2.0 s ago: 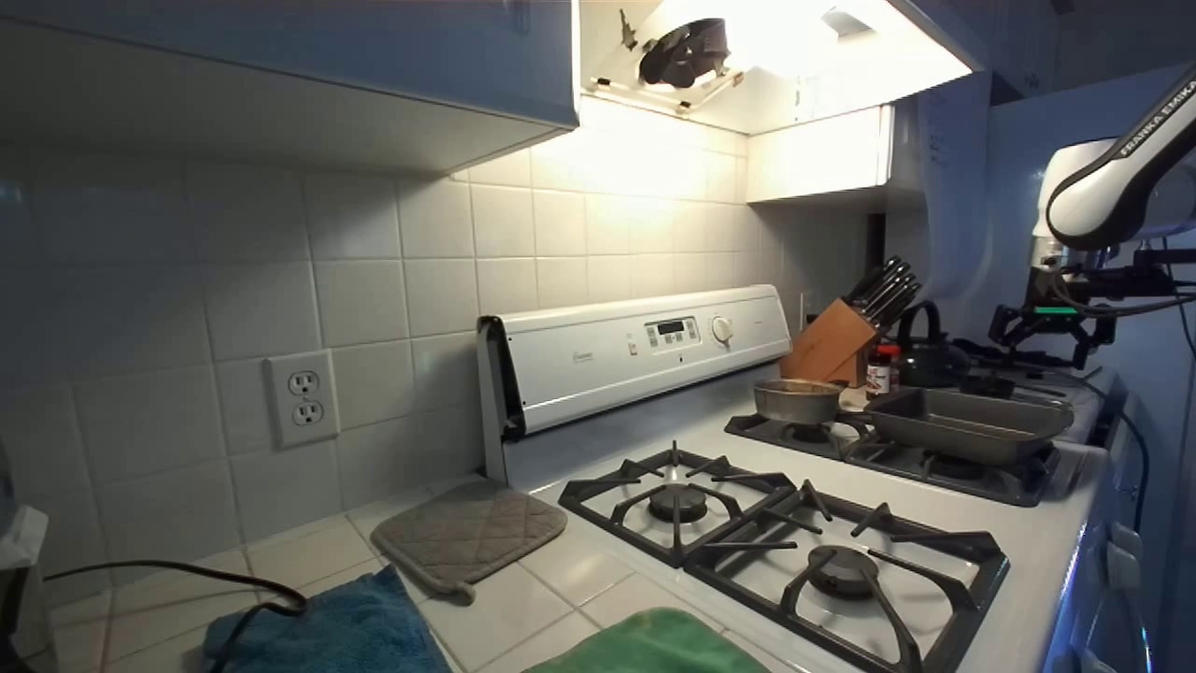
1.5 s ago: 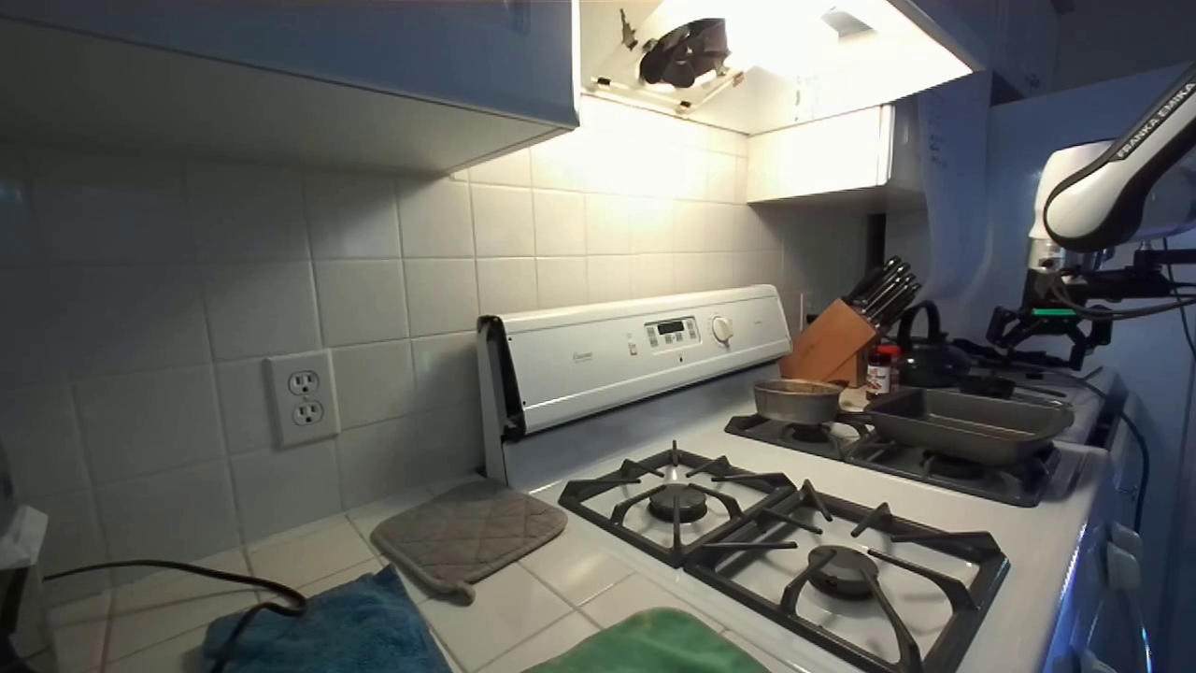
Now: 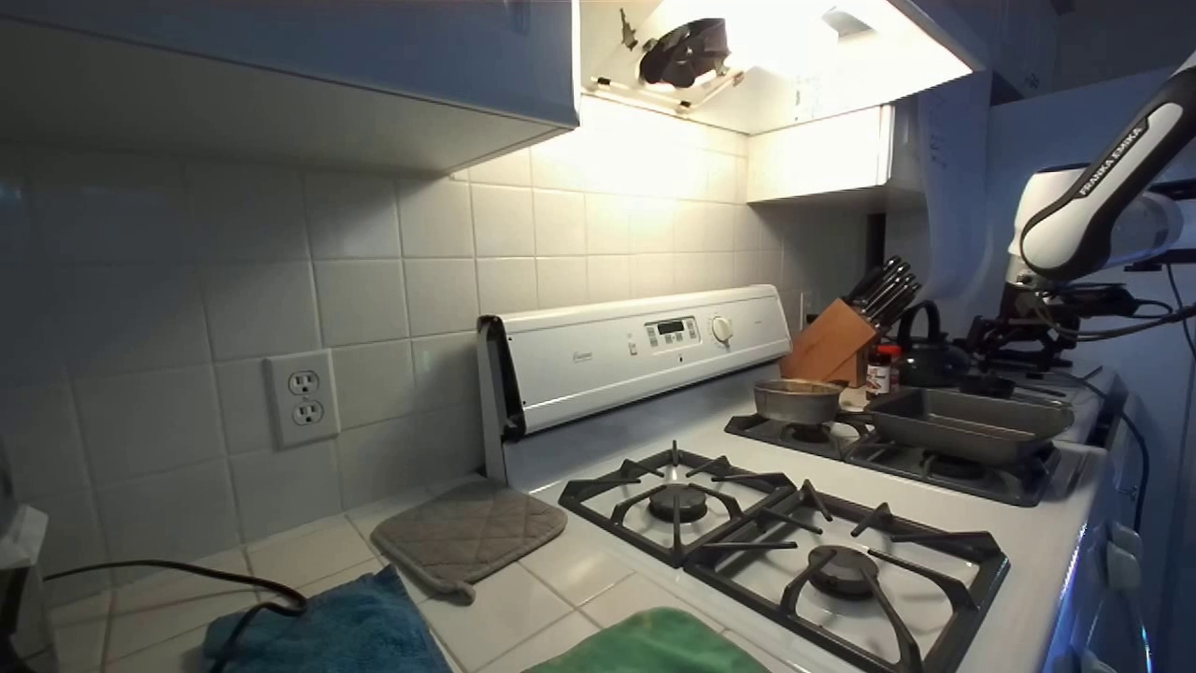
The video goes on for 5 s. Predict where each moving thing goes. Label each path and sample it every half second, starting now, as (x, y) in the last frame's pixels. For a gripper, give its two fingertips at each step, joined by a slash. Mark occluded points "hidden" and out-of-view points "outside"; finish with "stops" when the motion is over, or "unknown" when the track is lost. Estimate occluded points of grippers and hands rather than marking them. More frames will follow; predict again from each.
gripper: (1041, 369)/(985, 371) (1043, 370)/(987, 372) (1042, 377)/(986, 376) (1044, 385)/(987, 382) (1040, 390)/(984, 384) (1031, 394)/(976, 387) (1016, 397)/(972, 392) (1011, 401)/(973, 397) (1005, 404)/(973, 400) (992, 403)/(978, 401) (991, 403)/(976, 401)

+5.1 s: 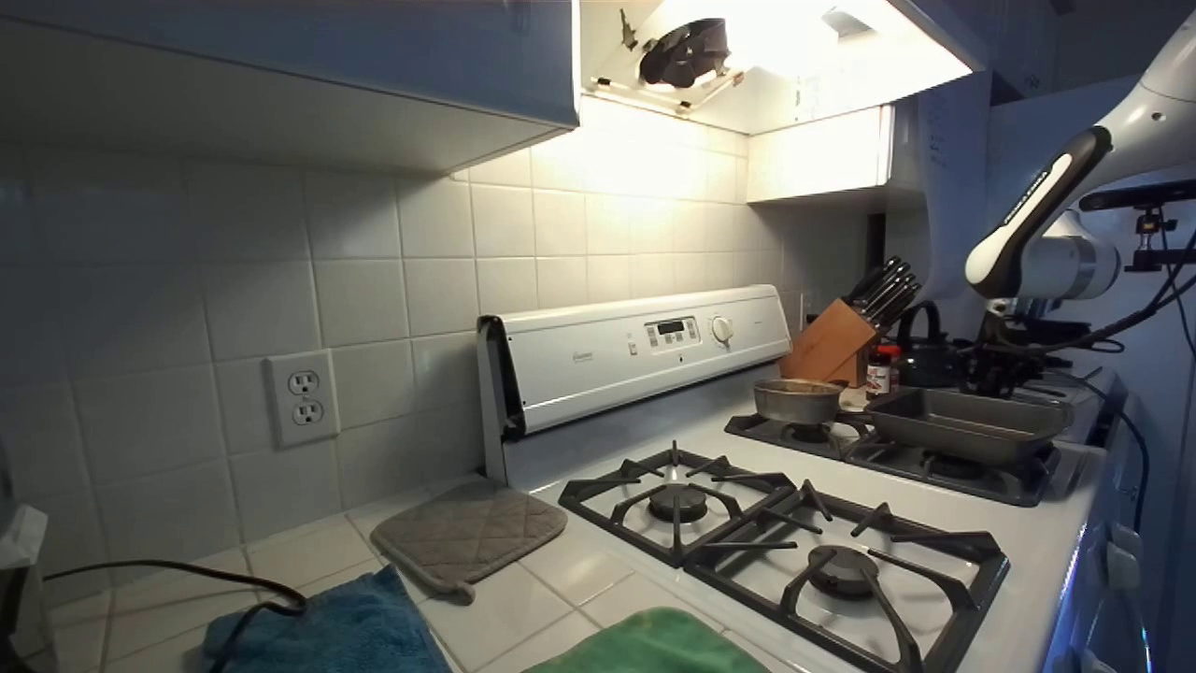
silver pot lid with black knob: (985, 398) (980, 389) (972, 376) (942, 366) (893, 357) (854, 354) (848, 357) (846, 358) (836, 361) (824, 364) (815, 368)
gripper: (991, 403)/(976, 401) (992, 391)/(978, 390) (979, 369)/(965, 368) (950, 359)/(937, 358) (901, 350)/(889, 348) (858, 347)/(847, 345) (856, 349)/(844, 348) (856, 349)/(844, 348) (843, 355)/(832, 354) (833, 355)/(822, 355) (821, 359)/(811, 359)

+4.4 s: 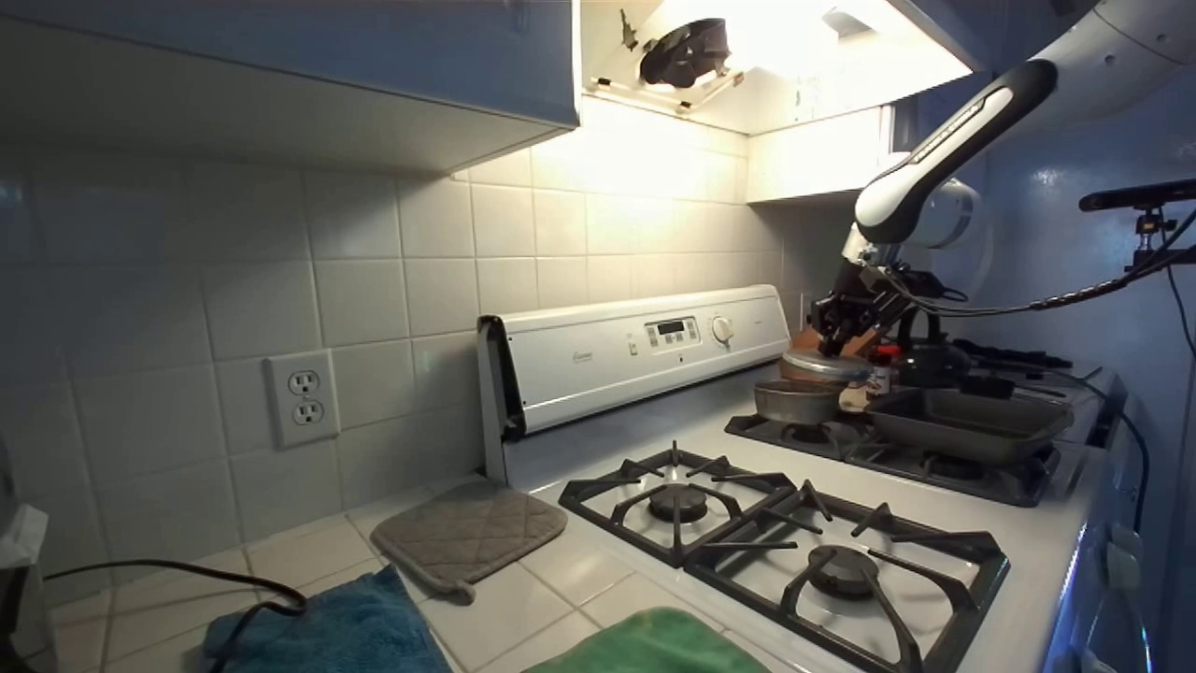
silver pot lid with black knob: (826, 363) (817, 367) (807, 372) (802, 375) (800, 376) stops
gripper: (834, 355)/(824, 354) (823, 358)/(813, 358) (814, 364)/(805, 364) (807, 367)/(797, 367) (804, 369)/(795, 368) (805, 372)/(796, 371) (802, 377)/(793, 377) (808, 376)/(784, 376) (814, 367)/(783, 366) (838, 363)/(809, 365) (865, 364)/(840, 369)

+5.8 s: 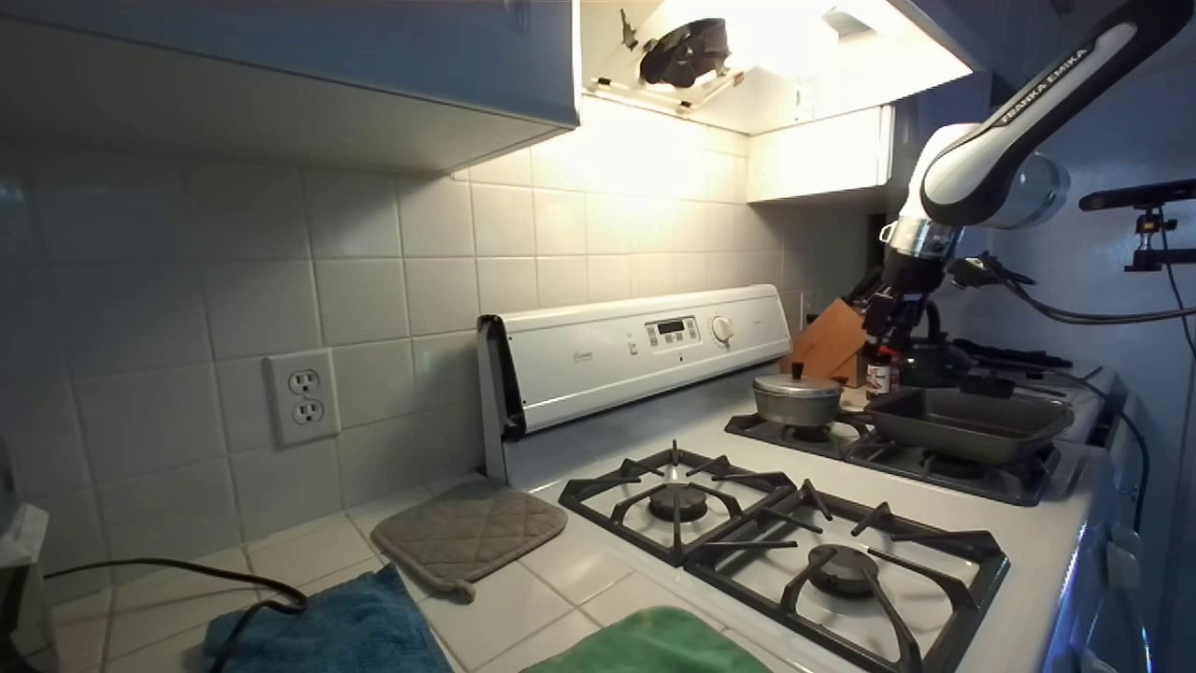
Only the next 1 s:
gripper: (893, 351)/(869, 358) (907, 343)/(884, 349) (916, 340)/(892, 345)

